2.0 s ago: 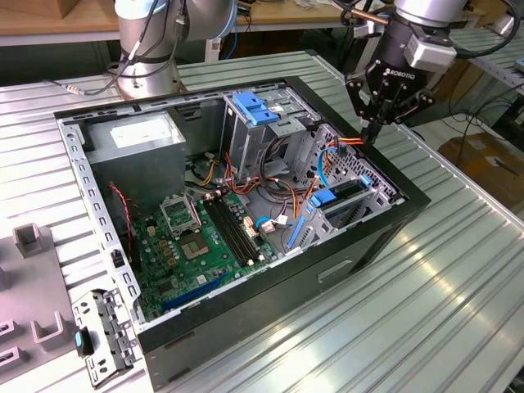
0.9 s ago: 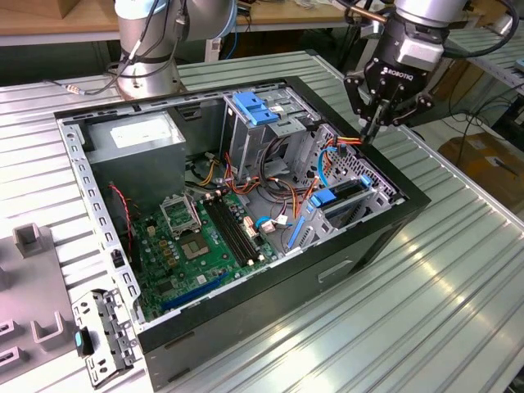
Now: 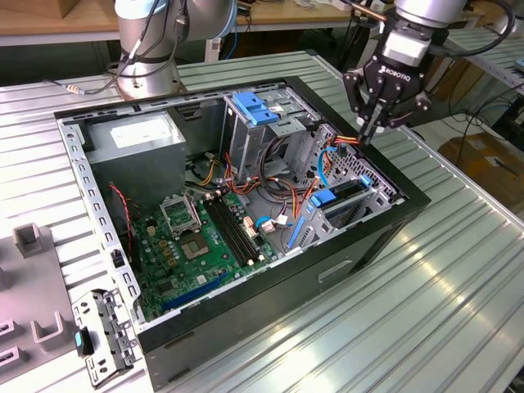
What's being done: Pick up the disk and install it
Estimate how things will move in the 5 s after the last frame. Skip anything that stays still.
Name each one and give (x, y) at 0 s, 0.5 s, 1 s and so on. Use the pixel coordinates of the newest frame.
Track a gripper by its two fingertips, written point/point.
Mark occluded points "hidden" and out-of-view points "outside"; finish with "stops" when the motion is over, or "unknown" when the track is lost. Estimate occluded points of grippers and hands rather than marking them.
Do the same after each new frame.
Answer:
SATA power connector with multicolored wires: (362, 142) (360, 142) (359, 143) (357, 144) (355, 146) (354, 148) (353, 151) (354, 155) (355, 159) (355, 161) (354, 163)
gripper: (362, 140)/(366, 142) (361, 140)/(365, 142) (360, 141)/(364, 143) (359, 141)/(362, 144) (358, 142)/(362, 145) (358, 145)/(362, 147) (356, 148)/(359, 150) (358, 152)/(361, 154) (360, 155)/(363, 158) (359, 157)/(363, 160) (358, 159)/(361, 162)

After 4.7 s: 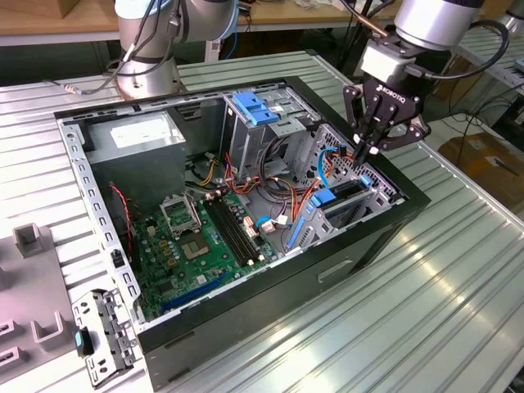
SATA power connector with multicolored wires: (355, 162) (353, 164) (351, 166) (349, 168) (349, 170) (348, 171) (348, 173) stops
gripper: (359, 158)/(362, 161) (357, 160)/(361, 162) (355, 161)/(358, 164) (355, 163)/(358, 166) (352, 164)/(355, 167) (352, 167)/(355, 170) (350, 171)/(354, 174) (350, 173)/(353, 176) stops

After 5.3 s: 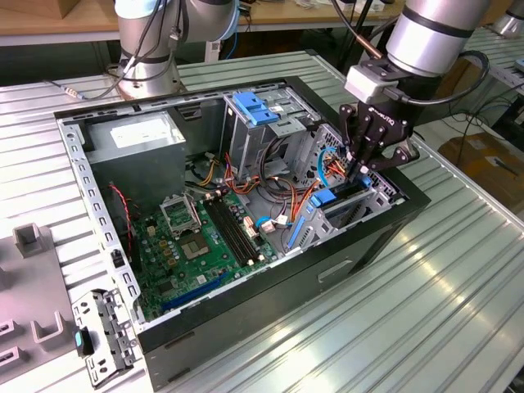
gripper: (351, 176)/(354, 179) (351, 178)/(354, 181) (350, 179)/(353, 182) (350, 174)/(356, 180) (356, 173)/(356, 173) (356, 173)/(356, 173) (356, 173)/(356, 173) (356, 173)/(356, 173) (352, 174)/(352, 175) (351, 174)/(351, 174) (357, 162)/(357, 162)

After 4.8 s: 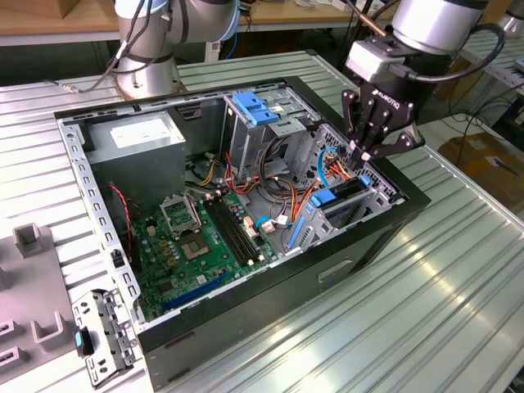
gripper: (355, 167)/(355, 167) (359, 155)/(359, 155) (352, 147)/(352, 147) (342, 141)/(343, 141) (346, 145)/(346, 145) (344, 146)/(347, 148) (344, 141)/(351, 145) (339, 146)/(346, 150) (340, 151)/(343, 153) stops

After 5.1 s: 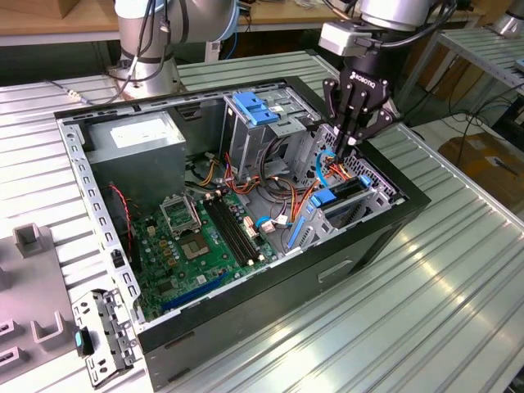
blue SATA data cable connector: (338, 159) (338, 160) (337, 162) (337, 167) (338, 170) (340, 173) (341, 176) (342, 179) stops
gripper: (341, 153)/(344, 155) (338, 155)/(344, 160) (341, 158)/(343, 160) (341, 162)/(344, 165) (342, 171)/(345, 173) (342, 175)/(345, 178) (343, 175)/(346, 178) (345, 177)/(348, 179) stops

